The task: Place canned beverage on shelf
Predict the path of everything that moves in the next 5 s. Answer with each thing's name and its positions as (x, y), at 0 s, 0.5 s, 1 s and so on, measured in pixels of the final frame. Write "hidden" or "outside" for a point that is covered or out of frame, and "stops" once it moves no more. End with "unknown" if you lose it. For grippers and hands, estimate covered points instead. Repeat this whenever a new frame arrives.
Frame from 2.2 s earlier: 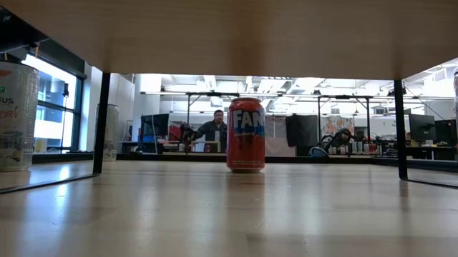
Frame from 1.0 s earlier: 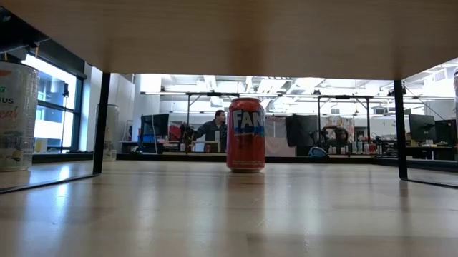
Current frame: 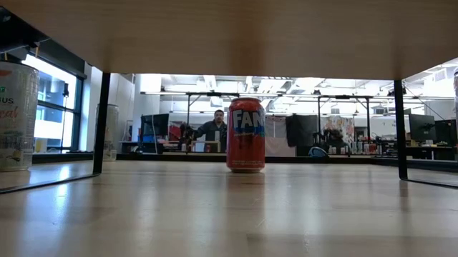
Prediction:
pale beverage can: (457, 118) (457, 118) (457, 118) (457, 118) (457, 118) (457, 118) (457, 118) (457, 118) (457, 111) (418, 50) hidden

